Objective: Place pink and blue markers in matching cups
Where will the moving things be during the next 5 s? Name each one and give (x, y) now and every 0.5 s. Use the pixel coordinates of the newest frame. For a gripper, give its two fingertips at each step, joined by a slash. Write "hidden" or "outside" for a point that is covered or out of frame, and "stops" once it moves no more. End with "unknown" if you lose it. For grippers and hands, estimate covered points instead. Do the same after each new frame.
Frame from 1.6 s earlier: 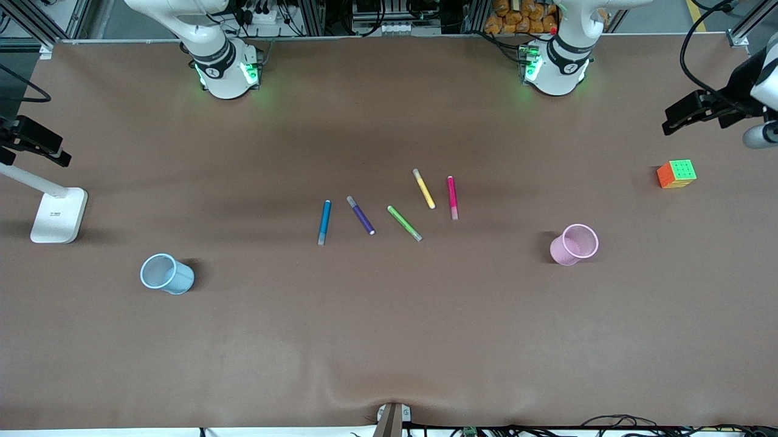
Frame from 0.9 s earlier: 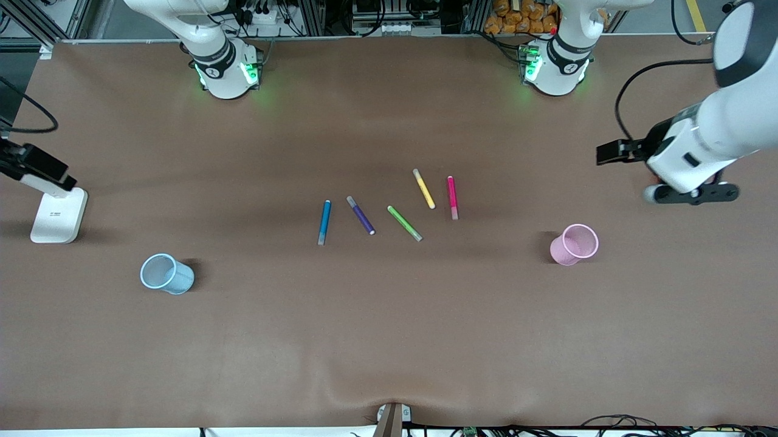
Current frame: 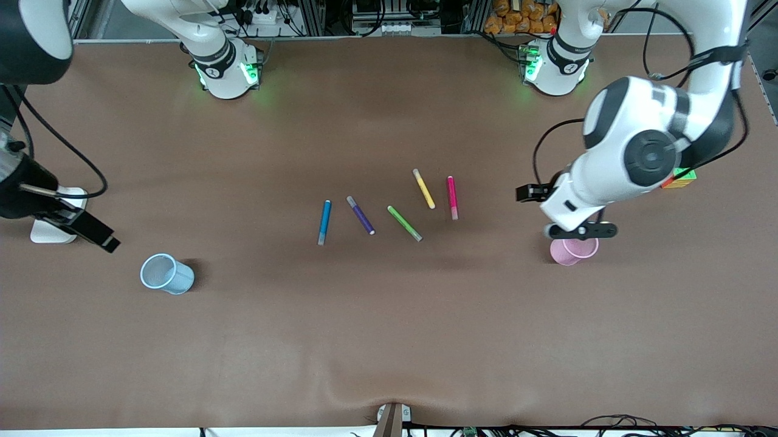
pink marker: (452, 198) (452, 198) (452, 198) (452, 198) (452, 198) (459, 198) (479, 198) (500, 198) (532, 207) (565, 215) (594, 223)
robot's left gripper: (523, 200)/(563, 198) (471, 204)/(507, 199) (452, 207)/(485, 201) (450, 207)/(480, 201) (445, 212)/(466, 207) (450, 211)/(459, 209) (465, 207)/(471, 206) (503, 215)/(509, 213) (538, 224)/(545, 221) (587, 236)/(595, 233) (601, 238)/(608, 236)
robot's right gripper: (75, 229)/(115, 248) (111, 232)/(156, 244) (124, 218)/(174, 219) (151, 200)/(198, 197) (202, 227)/(243, 223) (260, 250)/(295, 244) (282, 242)/(314, 236) (305, 234)/(336, 229) (307, 233)/(337, 229) (306, 234)/(336, 230) (312, 236)/(332, 234)

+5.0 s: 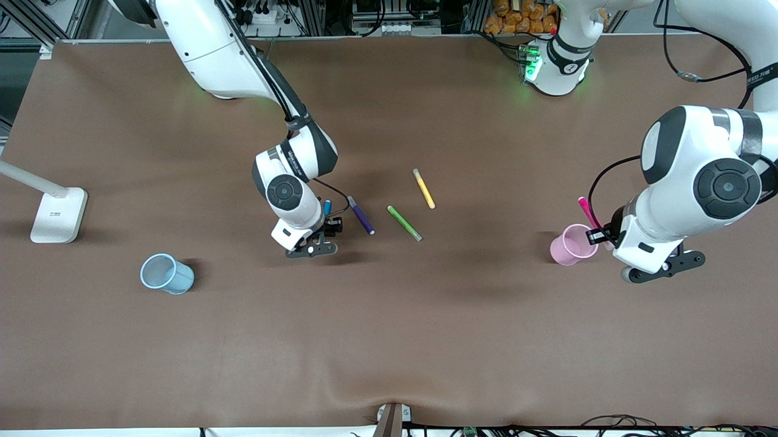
pink marker: (594, 223) (591, 229) (593, 236) (596, 240) hidden hidden hidden (580, 248) stops
blue marker: (325, 222) hidden hidden hidden hidden (207, 271) (174, 271) (152, 276) (147, 278) (150, 274) (154, 273)
robot's left gripper: (601, 238)/(609, 236) (599, 240)/(607, 237) (598, 251)/(605, 247) (613, 256)/(619, 250) (608, 259)/(613, 253) (599, 259)/(603, 253) (595, 263)/(606, 247) (595, 271)/(620, 242) (608, 261)/(640, 234) (636, 230)/(680, 213) (662, 172)/(712, 160)
robot's right gripper: (312, 236)/(332, 233) (318, 240)/(323, 239) (293, 257)/(298, 255) (267, 269)/(273, 266) (247, 276)/(253, 272) (213, 279)/(219, 274) (183, 282)/(189, 276) (158, 288)/(163, 281) (148, 287)/(153, 281) (161, 274)/(164, 268) (159, 269)/(162, 263)

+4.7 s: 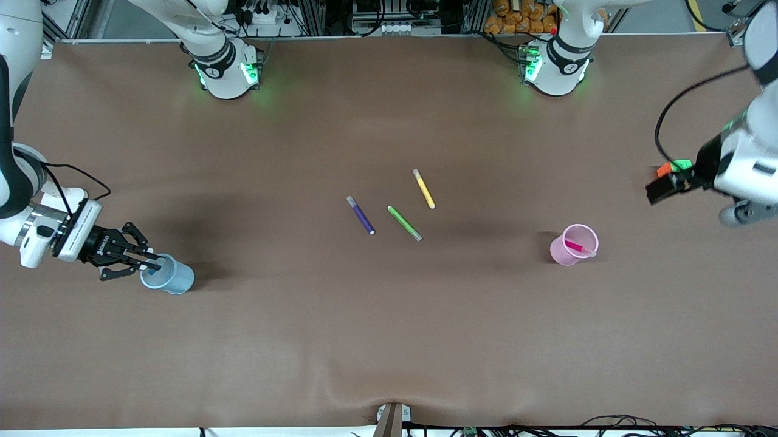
robot's left gripper: (654, 202)/(702, 188) (668, 150)/(721, 142) (668, 135)/(720, 128) (665, 131)/(716, 124) stops
robot's right gripper: (161, 268)/(163, 261) (164, 272)/(166, 266) (161, 272)/(163, 266) (161, 270)/(163, 264) (161, 267)/(163, 260) (158, 272)/(164, 253) (144, 283)/(156, 247) (132, 290)/(145, 250) (119, 280)/(140, 238) (90, 259)/(125, 223) (74, 230)/(118, 210)

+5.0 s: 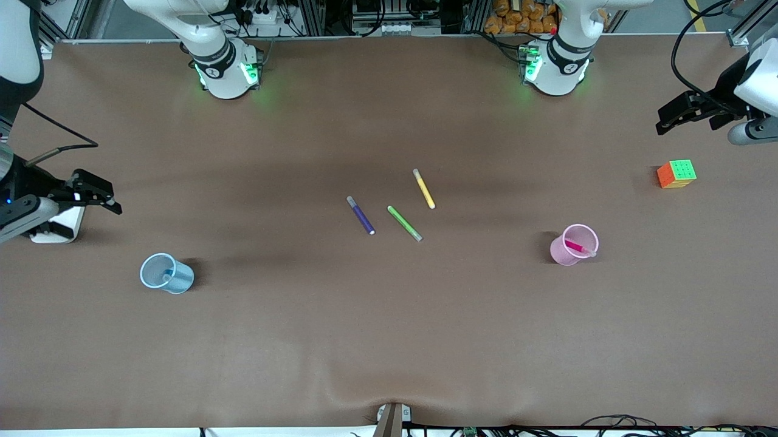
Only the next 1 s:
robot's right gripper: (75, 233)/(119, 211) (59, 191)/(105, 186) (51, 162)/(97, 162)

